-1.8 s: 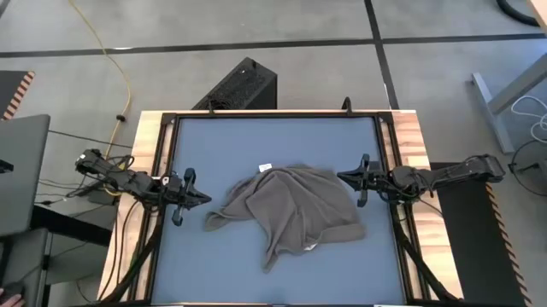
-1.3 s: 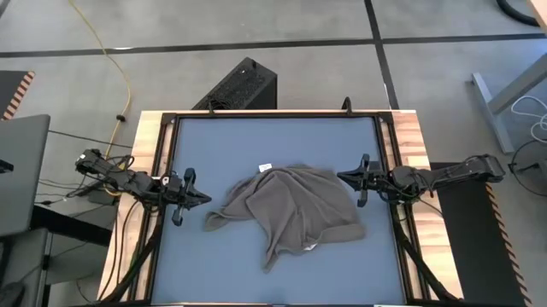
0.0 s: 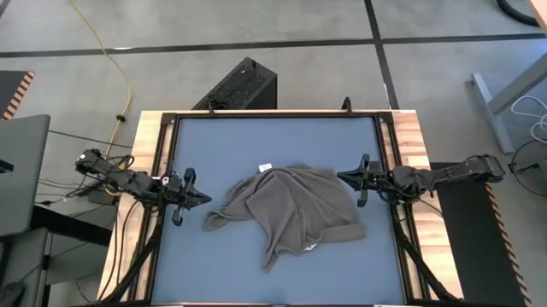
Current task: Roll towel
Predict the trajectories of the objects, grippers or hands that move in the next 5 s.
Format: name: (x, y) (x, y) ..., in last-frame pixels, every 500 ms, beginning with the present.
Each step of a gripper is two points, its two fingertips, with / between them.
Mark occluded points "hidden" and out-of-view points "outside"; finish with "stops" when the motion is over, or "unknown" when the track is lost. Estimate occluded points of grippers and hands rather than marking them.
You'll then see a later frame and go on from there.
robot's left gripper: (211, 200)/(211, 200) (209, 180)/(209, 180) (206, 166)/(206, 166) (234, 195)/(234, 196) (264, 248)/(264, 248) (273, 261)/(269, 267) (271, 252)/(264, 260) (269, 249)/(269, 249) (269, 239)/(269, 239) (262, 231)/(262, 231) (232, 181)/(232, 181)
robot's right gripper: (336, 174)/(337, 173) (336, 174)/(337, 173) (341, 166)/(340, 166) (335, 187)/(335, 186) (342, 228)/(341, 227) (349, 238)/(348, 236) (351, 238)/(348, 231) (352, 230)/(351, 223) (352, 234)/(353, 225) (353, 244)/(353, 243) (343, 216)/(343, 216)

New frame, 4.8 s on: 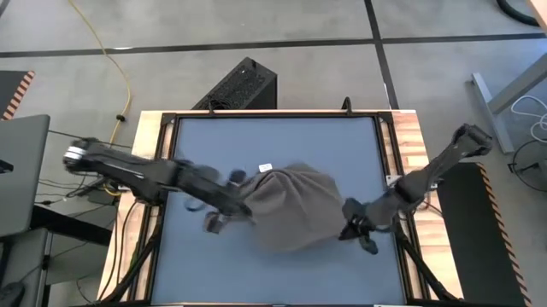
gray towel: (289, 207) (292, 186) (313, 234) (319, 242) (319, 236) (321, 228) (325, 221) (327, 218) (327, 218) (326, 215) (292, 183)
robot's left gripper: (251, 211)/(251, 211) (149, 173)/(149, 173) (203, 205)/(203, 205) (269, 189)/(269, 191) (287, 214)/(280, 225) (292, 211)/(288, 222) (302, 224)/(298, 234) (305, 226)/(302, 236) (301, 222)/(297, 232) (303, 218)/(303, 218) (246, 139)/(246, 139)
robot's right gripper: (338, 237)/(338, 237) (387, 197)/(387, 197) (328, 234)/(327, 234) (321, 201)/(321, 201) (329, 163)/(329, 163) (346, 156)/(346, 156) (352, 146)/(352, 146) (353, 148)/(353, 148) (352, 148)/(353, 148) (350, 151)/(350, 151) (331, 127)/(331, 127)

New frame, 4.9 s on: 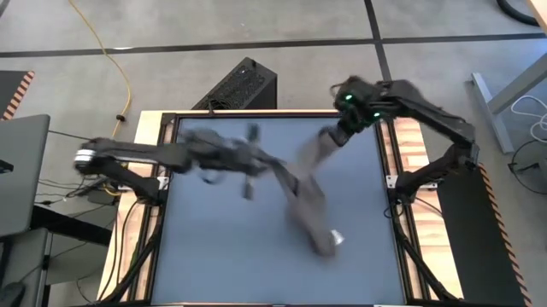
gray towel: (309, 189) (244, 165) (220, 193) (213, 206) (232, 197) (251, 189) (259, 185) stops
robot's left gripper: (281, 161)/(281, 161) (165, 134)/(165, 134) (113, 154)/(113, 154) (155, 109)/(155, 109) (255, 87)/(255, 87) (271, 109)/(272, 110) (248, 178)/(245, 183) (248, 226)/(245, 232) (255, 232)/(252, 240) (258, 237)/(256, 245) (247, 231)/(247, 231)
robot's right gripper: (335, 132)/(335, 131) (345, 159)/(344, 158) (347, 221)/(347, 220) (313, 151)/(313, 151) (337, 121)/(338, 120) (347, 142)/(348, 142) (337, 146)/(338, 146) (331, 147)/(332, 146) (329, 147)/(329, 147) (329, 148)/(330, 148) (338, 157)/(338, 157)

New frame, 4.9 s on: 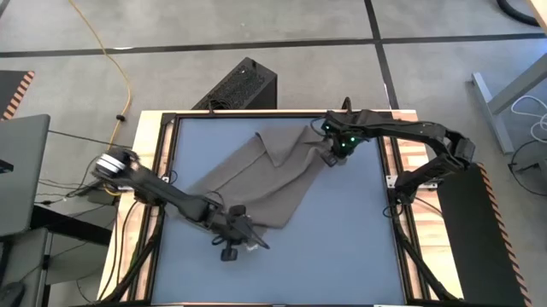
gray towel: (261, 185) (263, 181) (265, 177) (263, 155) (261, 132) (272, 173) (278, 197) (278, 200) (277, 202) stops
robot's left gripper: (249, 240)/(249, 240) (206, 172)/(206, 172) (179, 167)/(179, 167) (162, 116)/(162, 116) (159, 155)/(159, 155) (208, 220)/(208, 220) (202, 239)/(202, 239) (200, 239)/(200, 240) (203, 232)/(200, 240) (210, 188)/(213, 197) (208, 170)/(213, 177)
robot's right gripper: (336, 156)/(337, 155) (332, 150)/(332, 150) (335, 144)/(335, 144) (351, 91)/(352, 91) (334, 105)/(334, 105) (357, 177)/(358, 177) (358, 208)/(358, 208) (367, 225)/(367, 225) (367, 231)/(368, 231) stops

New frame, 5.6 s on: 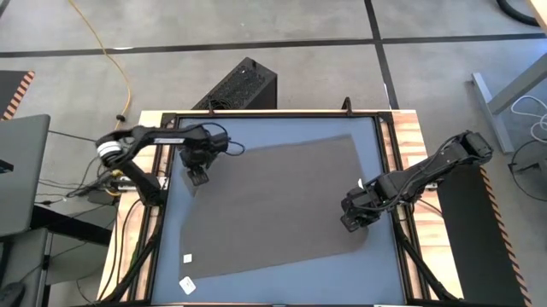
robot's left gripper: (187, 167)/(190, 175) (183, 166)/(184, 170) (185, 160)/(185, 161) (188, 151)/(189, 158) (210, 151)/(213, 158) (239, 163)/(241, 168) (234, 160)/(234, 160) (229, 157)/(229, 157) (245, 136)/(245, 136) (242, 195)/(242, 195) (202, 233)/(202, 235)
robot's right gripper: (359, 226)/(360, 226) (358, 224)/(358, 223) (357, 223)/(358, 222) (363, 224)/(368, 222) (347, 200)/(352, 198) (324, 157)/(324, 157) (321, 156)/(321, 156) (330, 154)/(330, 154) (335, 144)/(335, 144) (325, 185)/(325, 185) (345, 235)/(345, 234)

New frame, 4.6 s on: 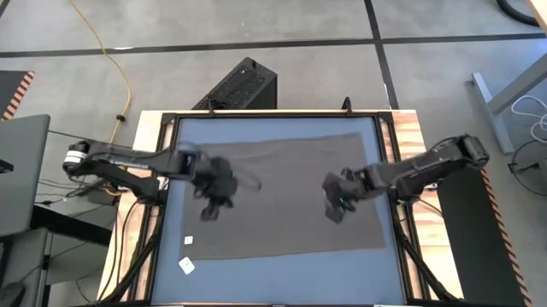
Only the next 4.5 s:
gray towel: (280, 198) (280, 198) (280, 198) (280, 198) (281, 199) (282, 204) (282, 209) (283, 194) (284, 188) (284, 186)
robot's left gripper: (233, 207)/(233, 207) (198, 239)/(197, 242) (196, 259)/(193, 269) (200, 255)/(198, 266) (199, 255)/(198, 262) (195, 250)/(195, 250) (193, 245)/(193, 245) (190, 192)/(190, 192) (204, 171)/(204, 171) (204, 164)/(204, 164)
robot's right gripper: (327, 198)/(327, 197) (348, 239)/(348, 237) (361, 257)/(358, 245) (371, 258)/(369, 246) (371, 250)/(370, 238) (375, 245)/(375, 245) (373, 245)/(373, 244) (372, 196)/(372, 196) (367, 178)/(367, 178) (368, 172)/(368, 172)

